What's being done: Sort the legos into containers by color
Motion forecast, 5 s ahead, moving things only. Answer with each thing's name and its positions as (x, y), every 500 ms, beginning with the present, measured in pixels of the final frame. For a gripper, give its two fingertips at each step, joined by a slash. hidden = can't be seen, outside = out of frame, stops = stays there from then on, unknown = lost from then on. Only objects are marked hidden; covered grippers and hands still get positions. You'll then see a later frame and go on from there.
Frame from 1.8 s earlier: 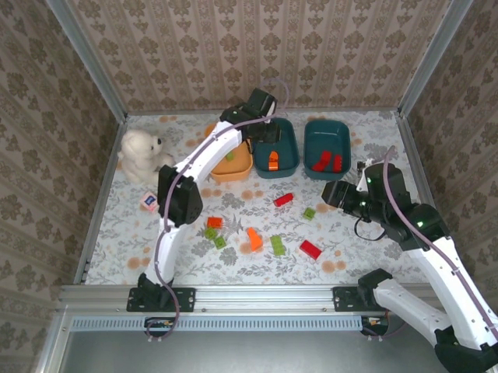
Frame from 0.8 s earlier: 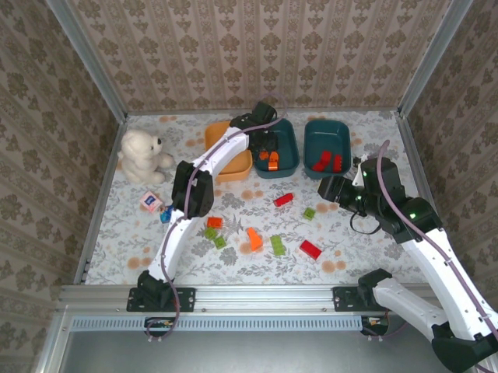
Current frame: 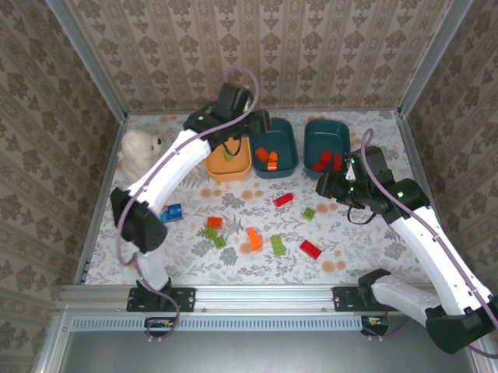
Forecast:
orange sloped lego brick: (254, 239) (254, 239) (254, 239) (255, 239) (257, 239) (268, 199) (276, 179) (284, 166) (287, 161) stops
robot's left gripper: (247, 125)/(265, 122) (204, 181)/(222, 178) (174, 211)/(193, 205) (168, 219)/(186, 212) (174, 219)/(192, 213) (192, 215)/(210, 210) (206, 204)/(225, 201) (212, 199)/(230, 197) (231, 189)/(249, 189) (289, 198)/(305, 206) (300, 207)/(316, 217)
robot's right gripper: (320, 186)/(338, 192) (298, 207)/(317, 207) (252, 232)/(269, 225) (246, 237)/(259, 231) (251, 235)/(256, 233) (260, 205)/(266, 203) (280, 144)/(286, 144) (283, 155)/(288, 154) (281, 140)/(294, 140) (331, 161)/(350, 166) (338, 193)/(357, 198)

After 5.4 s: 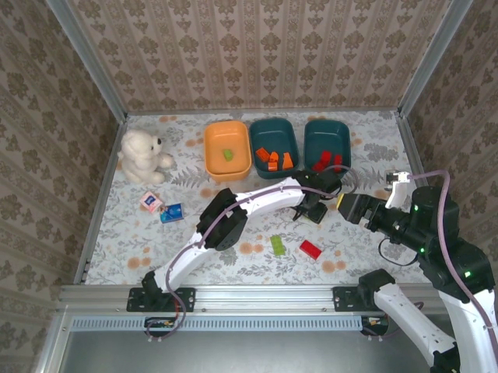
narrow red lego brick: hidden (283, 200) (283, 200) (283, 200) (283, 200) (283, 200) (283, 200) (283, 200) (282, 199) (282, 197) (317, 140)
robot's left gripper: (302, 209)/(315, 217) (299, 202)/(306, 206) (240, 151)/(247, 151) (222, 166)/(229, 166) (220, 165)/(228, 165) (217, 157)/(231, 158) (200, 151)/(220, 148) (197, 201)/(216, 198) (193, 202)/(212, 199) (193, 203)/(213, 200) (218, 194)/(237, 193)
robot's right gripper: (338, 197)/(357, 201) (338, 195)/(356, 200) (316, 186)/(334, 193) (304, 188)/(322, 196) (302, 193)/(320, 201) (299, 199)/(318, 206) (293, 206)/(314, 209) (275, 204)/(293, 212) (276, 196)/(288, 204) (282, 195)/(287, 198) (316, 136)/(322, 139)

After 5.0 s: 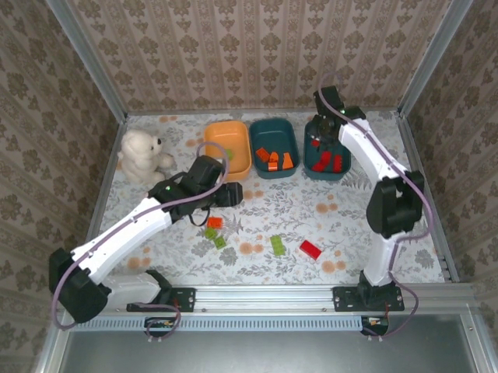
narrow red lego brick: (317, 140) (313, 149) stops
long green lego brick: (278, 245) (278, 245) (278, 245) (278, 245) (278, 245) (279, 245) (268, 217) (253, 181) (237, 148) (240, 153) (243, 157)
robot's left gripper: (219, 194)/(238, 193) (227, 187)/(246, 186) (223, 194)/(242, 193) (238, 223)/(257, 226) (266, 237)/(288, 239) (269, 248)/(286, 246) (270, 244)/(278, 243) (243, 171)/(250, 170) (234, 151)/(240, 150) (237, 157)/(244, 156) (234, 155)/(248, 152)
robot's right gripper: (316, 136)/(322, 139) (312, 148)/(318, 151) (309, 144)/(321, 150) (296, 150)/(314, 154) (317, 196)/(336, 197) (320, 207)/(338, 206) (320, 208)/(338, 206) (309, 195)/(328, 195) (289, 183)/(308, 185) (286, 182)/(306, 185) (282, 181)/(301, 181)

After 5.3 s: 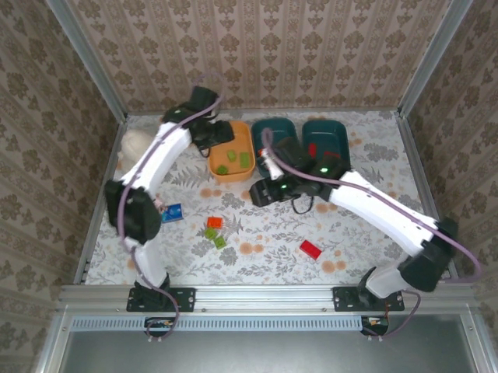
orange rectangular lego brick: (215, 222) (215, 222) (216, 222) (222, 222) (245, 198) (274, 159) (275, 145) stops
robot's left gripper: (213, 143)/(229, 138) (151, 205)/(167, 194) (136, 223)/(152, 210) (137, 222)/(153, 210) (161, 223)/(176, 212) (194, 208)/(209, 201) (202, 195)/(217, 188) (196, 205)/(214, 197) (200, 234)/(219, 223) (207, 242)/(220, 234) (207, 233)/(215, 228)
robot's right gripper: (255, 197)/(274, 191) (205, 222)/(225, 208) (208, 228)/(226, 214) (215, 222)/(226, 213) (231, 208)/(238, 204) (267, 148)/(275, 148) (272, 140)/(279, 141) (268, 141)/(283, 144) (250, 132)/(268, 132) (265, 194)/(282, 191) (268, 194)/(285, 191)

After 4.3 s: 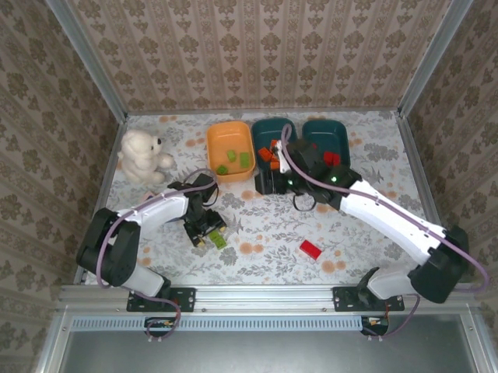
small green lego brick: (214, 235) (213, 234) hidden hidden (222, 155) (221, 157) hidden (220, 157) stops
wide red lego brick: (310, 249) (310, 249) (310, 249) (310, 249) (310, 249) (310, 249) (310, 249) (310, 249) (311, 249) (314, 227) (317, 189)
robot's left gripper: (204, 242)/(220, 232) (209, 240)/(217, 236) (211, 187)/(219, 183) (218, 151)/(225, 148) (218, 156)/(226, 154) (217, 157)/(230, 152) (219, 156)/(234, 149) (210, 190)/(226, 184) (209, 190)/(226, 184) (215, 193)/(232, 187) (228, 191)/(244, 186)
robot's right gripper: (257, 182)/(274, 179) (267, 193)/(284, 191) (269, 195)/(287, 193) (273, 196)/(291, 194) (281, 195)/(299, 195) (283, 197)/(301, 197) (302, 232)/(325, 232) (300, 254)/(325, 250) (305, 247)/(322, 246) (308, 246)/(317, 247) (317, 154)/(325, 157)

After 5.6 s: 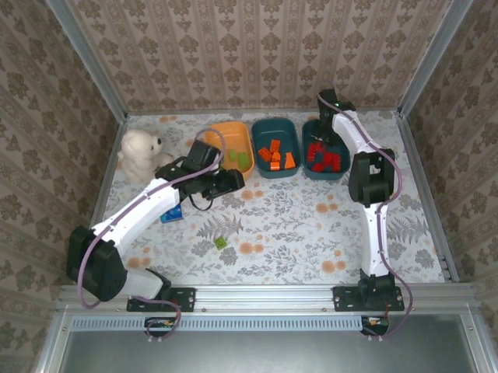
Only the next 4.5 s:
small green lego brick: (220, 242) (220, 242) (220, 242) (220, 242) (220, 242) hidden hidden hidden (226, 148) (227, 148)
robot's left gripper: (225, 190)/(241, 184) (216, 198)/(232, 191) (203, 217)/(223, 210) (200, 243)/(220, 234) (211, 249)/(227, 241) (217, 239)/(225, 235) (216, 161)/(223, 158) (222, 138)/(229, 136) (221, 147)/(230, 145) (213, 134)/(229, 128)
robot's right gripper: (319, 140)/(326, 143) (322, 139)/(328, 142) (319, 140)/(333, 145) (286, 146)/(301, 149) (280, 229)/(296, 228) (279, 229)/(294, 228) (270, 204)/(285, 205) (266, 190)/(283, 192) (274, 188)/(291, 191) (281, 182)/(303, 185)

